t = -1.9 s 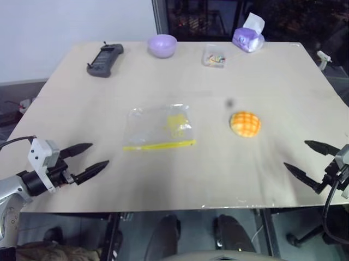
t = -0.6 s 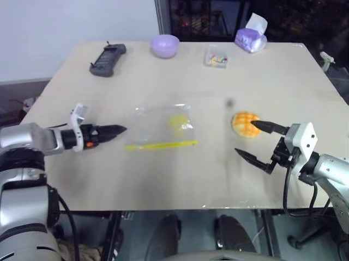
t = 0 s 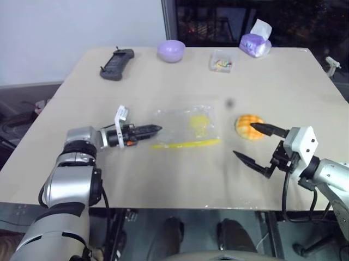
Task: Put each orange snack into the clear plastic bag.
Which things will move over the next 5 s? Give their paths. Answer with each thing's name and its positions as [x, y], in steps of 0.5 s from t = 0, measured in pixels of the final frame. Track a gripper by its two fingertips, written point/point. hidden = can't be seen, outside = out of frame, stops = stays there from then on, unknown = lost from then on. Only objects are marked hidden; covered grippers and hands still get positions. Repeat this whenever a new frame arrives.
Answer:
clear plastic zip bag: [186, 127] [196, 128] [199, 113] [202, 97] [200, 91] [185, 92] [183, 91] [179, 96] [188, 104] [184, 103] [180, 101]
left gripper: [162, 128]/[157, 133] [171, 128]/[171, 138] [181, 115]/[180, 121] [190, 101]/[189, 105] [191, 91]/[190, 94] [184, 89]/[183, 91] [184, 86]/[182, 89] [181, 95]/[179, 97] [161, 104]/[170, 111] [167, 105]/[177, 114] [175, 108]/[182, 114]
right gripper: [250, 124]/[232, 151] [250, 123]/[232, 150] [244, 116]/[226, 139] [239, 108]/[219, 128] [238, 102]/[219, 119] [241, 98]/[223, 119] [222, 94]/[207, 114] [214, 97]/[213, 102] [218, 94]/[218, 98] [213, 93]/[212, 96] [209, 92]/[208, 95]

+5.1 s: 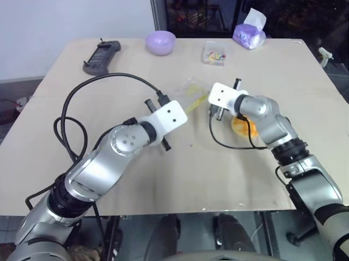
clear plastic zip bag: [180, 101] [182, 102] [184, 103] [185, 100] [184, 102] [184, 103] [186, 107] [188, 112] [195, 110] stops
left gripper: [178, 110]/[180, 113] [171, 106]/[184, 118] [178, 111]/[180, 114] [162, 103]/[164, 105] [166, 105]/[166, 108] [166, 107]/[166, 109] [164, 109]/[164, 111] [161, 110]/[161, 113] [164, 108]/[164, 110] [178, 106]/[178, 109] [167, 104]/[168, 107]
right gripper: [209, 92]/[209, 96] [211, 94]/[211, 97] [212, 94]/[211, 97] [219, 97]/[213, 110] [209, 92]/[202, 105] [197, 96]/[191, 110] [202, 99]/[197, 113] [209, 102]/[204, 116] [220, 98]/[211, 120] [206, 97]/[199, 117] [208, 102]/[203, 122]

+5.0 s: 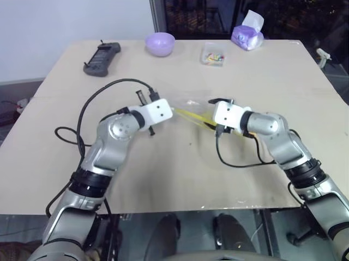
clear plastic zip bag: [196, 112] [194, 109] [195, 107] [190, 105] [187, 103] [188, 103] [188, 104] [187, 105] [186, 106] stops
round orange bun: [244, 125] [244, 125] [246, 124] [246, 124] [246, 125] [213, 119] [204, 121] [202, 118] [201, 114] [200, 111] [196, 115]
left gripper: [167, 104]/[168, 107] [180, 102]/[181, 104] [169, 102]/[170, 104] [164, 98]/[165, 101] [159, 98]/[160, 101] [161, 97]/[162, 99] [166, 103]/[167, 105] [171, 109]/[172, 111] [175, 113]/[175, 115] [178, 117]/[178, 119] [170, 112]/[170, 114]
right gripper: [208, 102]/[203, 122] [206, 101]/[197, 123] [213, 91]/[201, 115] [258, 107]/[240, 122] [254, 121]/[244, 127] [220, 114]/[213, 118] [210, 116]/[203, 120] [208, 114]/[201, 118] [206, 110]/[199, 114] [204, 108]/[198, 110] [208, 110]/[200, 118]

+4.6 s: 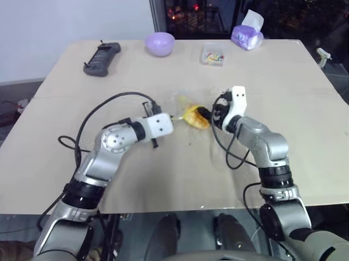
clear plastic zip bag: [184, 109] [183, 107] [182, 105] [186, 105] [189, 104] [192, 104] [193, 105] [195, 107] [194, 107] [191, 105] [188, 107]
round orange bun: [197, 116] [195, 114] [193, 112] [198, 110] [203, 108] [207, 106] [208, 108] [208, 110] [207, 113] [203, 110] [200, 114]
left gripper: [173, 115]/[173, 117] [169, 111]/[170, 114] [165, 107]/[166, 109] [167, 106]/[168, 109] [169, 106]/[170, 108] [171, 104]/[172, 107] [175, 108]/[176, 110] [179, 111]/[179, 113] [180, 112]/[181, 114] [179, 107]/[181, 111] [175, 110]/[177, 113]
right gripper: [202, 107]/[197, 109] [209, 111]/[201, 120] [209, 110]/[199, 125] [214, 108]/[207, 120] [219, 106]/[215, 114] [222, 105]/[220, 111] [222, 106]/[220, 112] [223, 107]/[221, 112] [221, 108]/[218, 114] [218, 106]/[214, 114] [217, 112]/[213, 119]

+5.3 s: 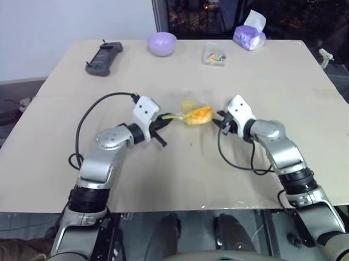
clear plastic zip bag: [186, 108] [187, 109] [188, 110] [189, 108] [184, 113] [179, 115] [173, 110] [171, 108] [170, 107] [180, 104] [218, 97]
round orange bun: [198, 115] [199, 115] [200, 114] [199, 109] [193, 113] [186, 115] [183, 113] [180, 112] [180, 110] [190, 105] [226, 93]
left gripper: [172, 114]/[173, 118] [173, 116]/[174, 120] [173, 117]/[175, 121] [175, 120]/[176, 125] [177, 122]/[178, 126] [172, 124]/[172, 128] [163, 111]/[164, 115] [161, 104]/[162, 108] [158, 101]/[159, 105] [160, 98]/[161, 101] [168, 91]/[169, 94]
right gripper: [216, 112]/[212, 120] [213, 114]/[209, 120] [210, 116]/[206, 120] [207, 113]/[203, 115] [202, 116]/[199, 120] [198, 113]/[190, 123] [215, 108]/[207, 120] [205, 107]/[198, 119] [198, 112]/[192, 123] [205, 104]/[204, 107] [240, 73]/[239, 77]

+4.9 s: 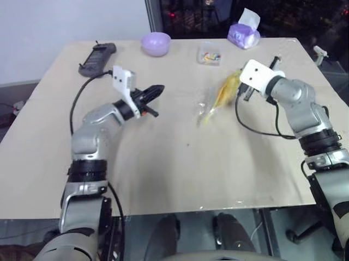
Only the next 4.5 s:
clear plastic zip bag: [219, 96] [213, 102] [212, 104] [212, 103] [208, 94] [202, 85] [200, 92] [197, 99] [198, 99] [199, 73]
round orange bun: [227, 91] [222, 99] [221, 102] [221, 102] [214, 96] [203, 91] [201, 96] [199, 101] [199, 100] [200, 77]
left gripper: [164, 86]/[164, 89] [182, 110]/[189, 118] [191, 116]/[198, 127] [195, 113]/[198, 118] [188, 92]/[189, 94] [175, 67]/[176, 70] [173, 79]/[175, 81] [171, 90]/[174, 93] [171, 90]/[174, 93] [168, 59]/[170, 63]
right gripper: [242, 70]/[240, 74] [236, 86]/[234, 90] [234, 93]/[233, 97] [236, 93]/[235, 96] [234, 86]/[233, 89] [231, 79]/[229, 83] [229, 92]/[225, 100] [226, 105]/[220, 117] [228, 103]/[225, 108] [235, 60]/[233, 63]

